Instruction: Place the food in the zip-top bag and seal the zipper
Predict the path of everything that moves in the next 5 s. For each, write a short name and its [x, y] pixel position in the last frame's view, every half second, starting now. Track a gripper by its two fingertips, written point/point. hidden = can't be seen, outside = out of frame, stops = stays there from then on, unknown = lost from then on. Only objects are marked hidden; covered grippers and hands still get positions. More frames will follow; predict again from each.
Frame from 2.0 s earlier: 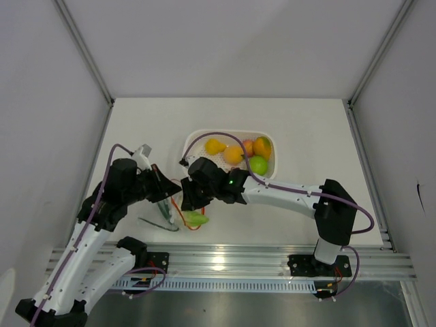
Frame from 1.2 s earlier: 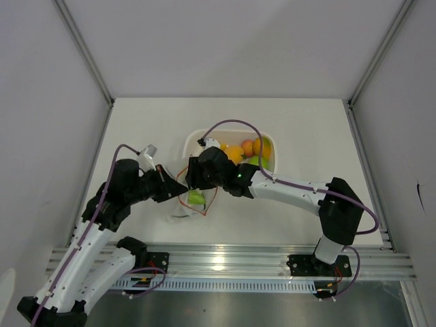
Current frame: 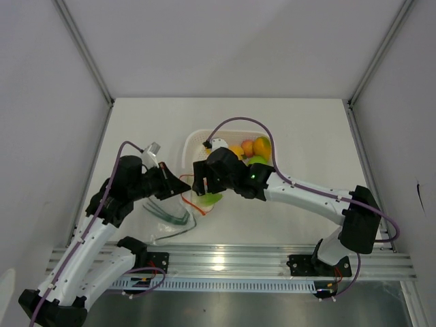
clear zip-top bag with orange zipper: [177, 208] [178, 207] [181, 206] [182, 205] [185, 203] [188, 195] [186, 189] [180, 191] [181, 191] stops
white cauliflower with green leaves: [207, 199] [204, 198] [200, 201] [198, 202] [197, 201] [197, 202] [191, 205] [178, 208] [182, 207] [186, 206] [186, 206]
green onion: [168, 214] [170, 213] [172, 213] [174, 213] [176, 212] [186, 203] [192, 193] [184, 194] [187, 193] [189, 193] [190, 193]
thin green chili pepper: [177, 232] [179, 231] [183, 231] [185, 230] [189, 228] [201, 218] [204, 209] [192, 215] [196, 215] [200, 215] [200, 215]
robot's left gripper: [190, 187]/[190, 187] [190, 187]/[190, 187] [191, 188]/[191, 188] [191, 189]/[191, 189] [191, 189]/[191, 189] [179, 190]/[179, 190] [172, 189]/[172, 189] stops
robot's right gripper: [194, 187]/[212, 182] [201, 177]/[222, 173] [224, 189]/[234, 188] [210, 193]/[223, 193] [211, 192]/[213, 192] [197, 177]/[197, 177] [195, 180]/[195, 180] [195, 178]/[195, 178] [195, 179]/[195, 179] [195, 172]/[204, 168] [179, 167]/[185, 163]

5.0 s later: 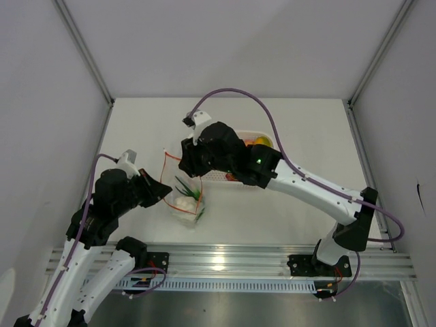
robot's right gripper: [180, 166]/[186, 162] [179, 175]/[182, 173] [182, 178]/[186, 175] [188, 175]/[192, 173] [184, 180]/[184, 180] [185, 182]/[185, 182] [192, 156]/[199, 152] [234, 140]/[256, 137] [235, 150]/[255, 148] [245, 148]/[265, 146] [254, 145]/[273, 143]

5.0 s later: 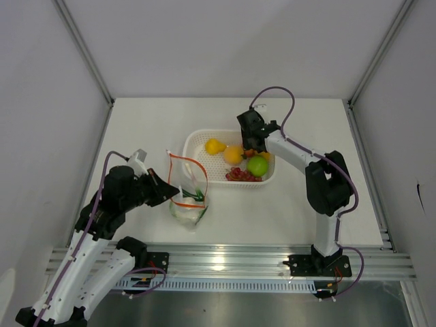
orange-green mango: [263, 151] [261, 148] [246, 149] [210, 160] [190, 173] [182, 175] [182, 188] stops
robot's right gripper: [254, 145]/[273, 143] [257, 144]/[271, 143] [245, 128]/[261, 127] [208, 158]/[225, 150] [182, 176]/[198, 164] [176, 172]/[192, 163] [169, 183]/[188, 171] [183, 162]/[205, 152] [238, 136]/[260, 135] [231, 158]/[252, 155] [228, 170]/[246, 165]

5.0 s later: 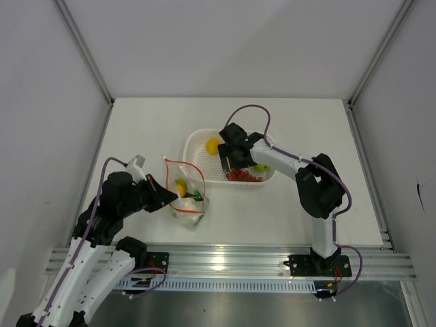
yellow pear: [215, 146] [215, 146] [215, 146] [215, 146] [212, 146] [206, 146] [205, 144] stops
orange with a leaf: [233, 155] [233, 155] [233, 154] [232, 151] [231, 150] hidden hidden hidden [230, 141] stops
robot's left gripper: [177, 196]/[177, 196] [177, 196]/[177, 196] [177, 196]/[177, 196] [177, 196]/[177, 196] [177, 197]/[177, 197] [176, 197]/[176, 197] [175, 198]/[175, 198] [168, 204]/[168, 204] [168, 204]/[168, 204] [172, 204]/[172, 204] [173, 205]/[173, 205]
robot's right gripper: [228, 170]/[246, 165] [225, 170]/[243, 164] [225, 166]/[245, 159] [222, 160]/[243, 155] [223, 156]/[242, 152] [233, 155]/[237, 154] [223, 150]/[240, 146] [199, 146]/[217, 143] [197, 151]/[213, 149] [194, 140]/[209, 139] [201, 138]/[207, 138]

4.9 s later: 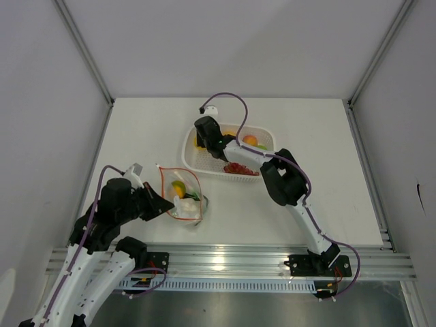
bunch of red grapes: [240, 170] [240, 170] [240, 169] [240, 169] [240, 169] [241, 171] [242, 171] [243, 169] [244, 161] [232, 148] [197, 166]
robot's left gripper: [173, 205]/[173, 205] [174, 205]/[174, 205] [176, 205]/[176, 205] [178, 204]/[178, 204] stops
robot's right gripper: [201, 138]/[206, 138] [208, 142]/[211, 141] [202, 132]/[213, 130] [211, 150]/[228, 145] [223, 165]/[241, 156] [226, 175]/[243, 164] [227, 176]/[242, 166] [235, 169]/[239, 167] [238, 154]/[241, 152] [223, 141]/[227, 139] [186, 162]/[190, 159]

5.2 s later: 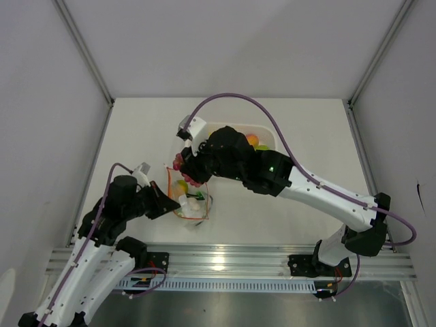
bunch of red grapes: [187, 171] [182, 187] [188, 189] hidden hidden hidden [192, 190] stops
robot's right gripper: [181, 168]/[184, 164] [175, 183]/[178, 180] [181, 179]/[184, 175] [182, 185]/[185, 182] [185, 184]/[188, 181] [178, 188]/[190, 175] [192, 148]/[216, 134] [231, 126]/[254, 120] [220, 139]/[239, 131] stops

